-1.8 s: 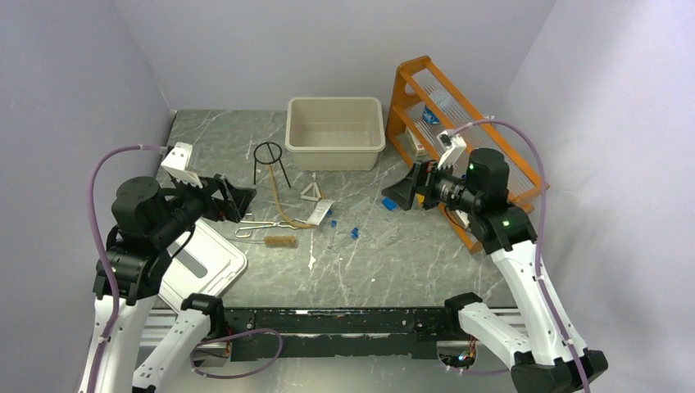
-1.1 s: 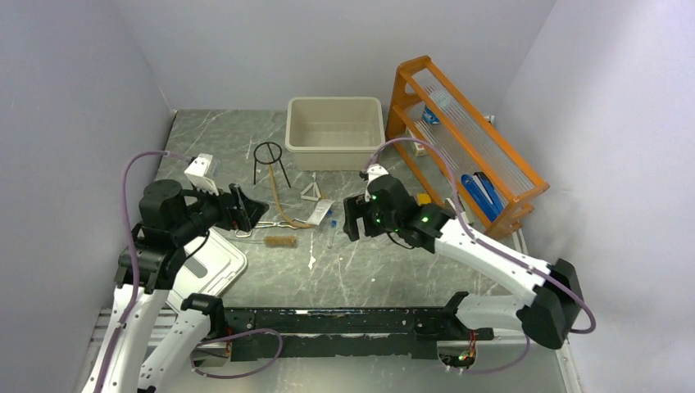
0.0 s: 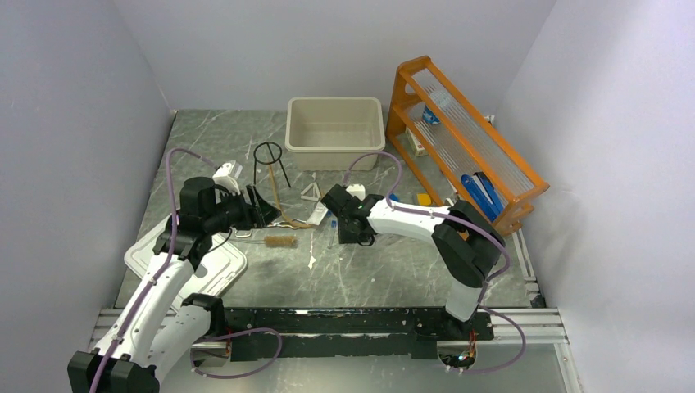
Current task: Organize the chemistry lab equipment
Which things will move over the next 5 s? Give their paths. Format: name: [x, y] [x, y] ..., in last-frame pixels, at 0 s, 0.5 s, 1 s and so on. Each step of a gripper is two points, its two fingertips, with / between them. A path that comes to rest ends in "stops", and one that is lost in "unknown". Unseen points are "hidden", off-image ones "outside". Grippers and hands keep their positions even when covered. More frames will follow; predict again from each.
blue-capped test tube: [353, 242] [353, 242] [348, 232] [340, 197] [332, 192] [331, 195] [333, 201] [338, 202] hidden hidden hidden
robot's left gripper: [264, 212]/[280, 212] [266, 213]/[282, 212] [283, 222]/[300, 221] [315, 226]/[326, 227] [332, 207]/[337, 207] [334, 209]/[334, 209] [331, 215]/[332, 216] [328, 216]/[331, 220] [301, 191]/[320, 201] stops
robot's right gripper: [346, 241]/[354, 240] [349, 242]/[357, 242] [356, 241]/[359, 242] [339, 196]/[342, 196] [329, 189]/[332, 190] [328, 189]/[339, 192] [335, 194]/[340, 195] [337, 194]/[339, 194] [367, 175]/[370, 175] [378, 188]/[381, 187] [373, 187]/[376, 187]

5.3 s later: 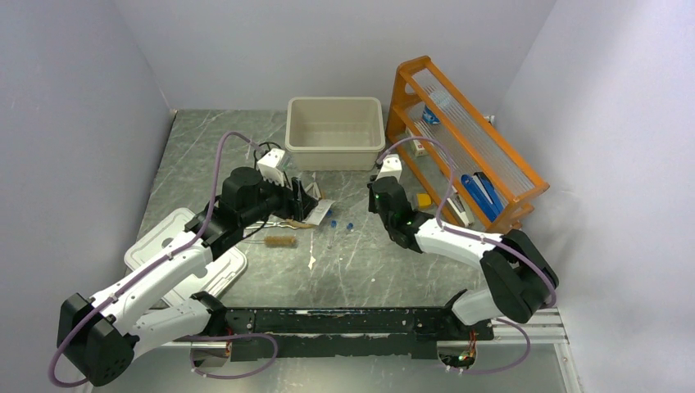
blue-capped test tube: [331, 233] [331, 233] [331, 233] [331, 233] [331, 233] [331, 233] [331, 233] hidden hidden hidden [337, 215]
robot's left gripper: [297, 194]/[317, 202] [296, 195]/[316, 202] [292, 199]/[313, 204] [286, 208]/[307, 212] [284, 209]/[305, 213] [282, 212]/[306, 215] [318, 224]/[327, 226] [326, 236]/[335, 239] [327, 234]/[333, 236] [331, 234]/[331, 234] [337, 218]/[337, 218]
robot's right gripper: [372, 190]/[375, 190] [372, 188]/[375, 188] [375, 192]/[378, 191] [371, 192]/[374, 191] [370, 195]/[374, 195] [362, 195]/[382, 193] [370, 198]/[378, 198] [376, 218]/[384, 219] [373, 221]/[381, 222] [370, 224]/[378, 225] [353, 209]/[367, 212]

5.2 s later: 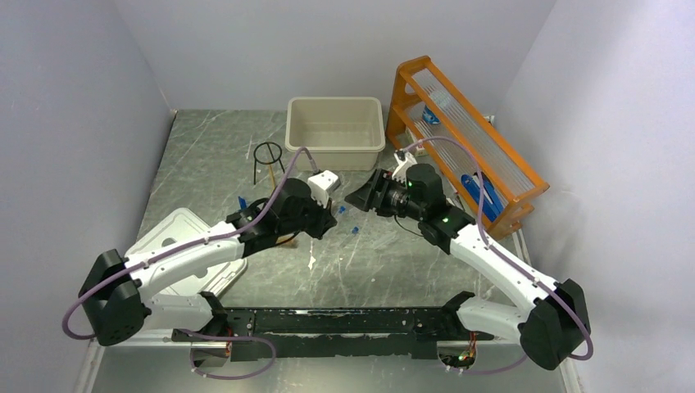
blue-capped test tube: [337, 215] [337, 214] [339, 213] [361, 204] hidden hidden hidden hidden hidden hidden [376, 207]
robot's left gripper: [335, 221]/[335, 221] [337, 223]/[337, 223] [336, 222]/[337, 223] [315, 199]/[335, 210] [298, 186]/[320, 196] [303, 188]/[324, 199] [305, 189]/[326, 200] [306, 190]/[326, 201] [306, 190]/[326, 201] [306, 191]/[327, 202] [324, 214]/[344, 227]
robot's right gripper: [347, 198]/[361, 201] [339, 204]/[346, 207] [339, 210]/[341, 211] [363, 193]/[365, 193] [376, 194]/[379, 194] [377, 193]/[380, 193] [375, 196]/[379, 195] [376, 199]/[379, 199] [373, 203]/[381, 202] [368, 185]/[391, 185] [377, 192]/[392, 193]

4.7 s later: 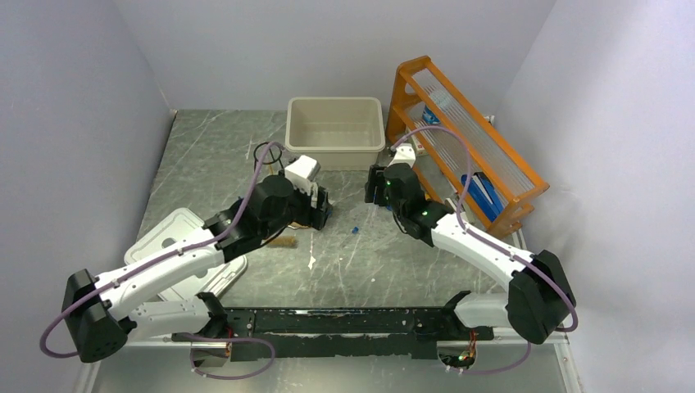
blue-capped test tube: [349, 233] [349, 233] hidden hidden hidden [343, 218] [346, 210] [350, 200] [370, 185] hidden hidden
robot's left gripper: [309, 195]/[333, 207] [332, 232]/[347, 242] [337, 239]/[348, 247] [343, 241]/[344, 242] [334, 243]/[336, 244] [335, 229]/[336, 230] [335, 226]/[337, 227] [325, 220]/[341, 230] [309, 192]/[331, 205] [303, 191]/[325, 205] [308, 195]/[328, 208]
robot's right gripper: [367, 185]/[386, 185] [385, 194]/[399, 196] [390, 204]/[402, 206] [390, 205]/[401, 208] [367, 219]/[379, 222] [345, 209]/[356, 215] [342, 209]/[345, 211] [348, 206]/[350, 207] [375, 179]/[378, 179] [382, 197]/[386, 196] [382, 201]/[385, 201]

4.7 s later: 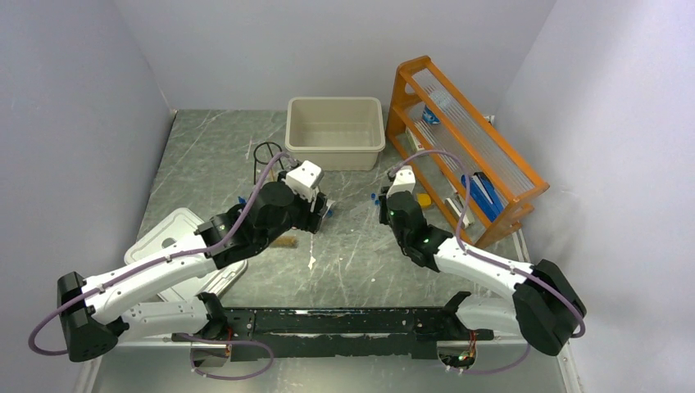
blue-capped test tube: [326, 221] [326, 221] [326, 221] [326, 221] hidden hidden hidden hidden hidden [340, 220] [344, 218]
robot's left gripper: [306, 193]/[327, 207] [309, 196]/[330, 210] [310, 196]/[330, 210] [310, 196]/[330, 210] [310, 197]/[331, 210] [321, 217]/[335, 225] [320, 228]/[334, 234] [315, 228]/[332, 234] [320, 229]/[327, 232] [326, 232]/[328, 232] [340, 228]/[342, 229]
robot's right gripper: [382, 198]/[385, 198] [381, 201]/[384, 200] [381, 202]/[385, 202] [378, 207]/[387, 206] [374, 192]/[393, 193] [373, 193]/[382, 193] [380, 196]/[388, 197] [378, 197]/[387, 198] [377, 199]/[386, 199] [376, 199]/[385, 200] [358, 203]/[375, 205]

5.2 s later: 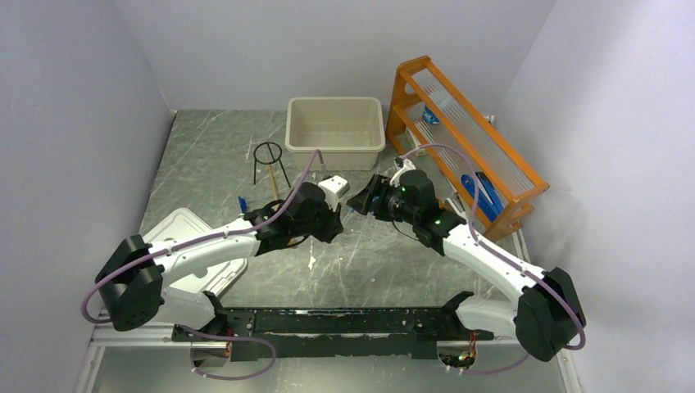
blue-capped test tube: [347, 216] [347, 216] [348, 215] [370, 204] hidden hidden hidden hidden hidden hidden hidden
robot's left gripper: [341, 227]/[342, 229] [341, 226]/[343, 227] [340, 226]/[343, 227] [323, 208]/[341, 218] [311, 192]/[331, 202] stops
robot's right gripper: [349, 202]/[365, 206] [345, 204]/[351, 207] [349, 203]/[351, 205] [370, 197]/[373, 198] [385, 197]/[388, 197] [388, 199]/[391, 199] [387, 199]/[390, 199] [386, 201]/[390, 201] [387, 203]/[390, 203] [385, 205]/[394, 206] [392, 190]/[404, 192]

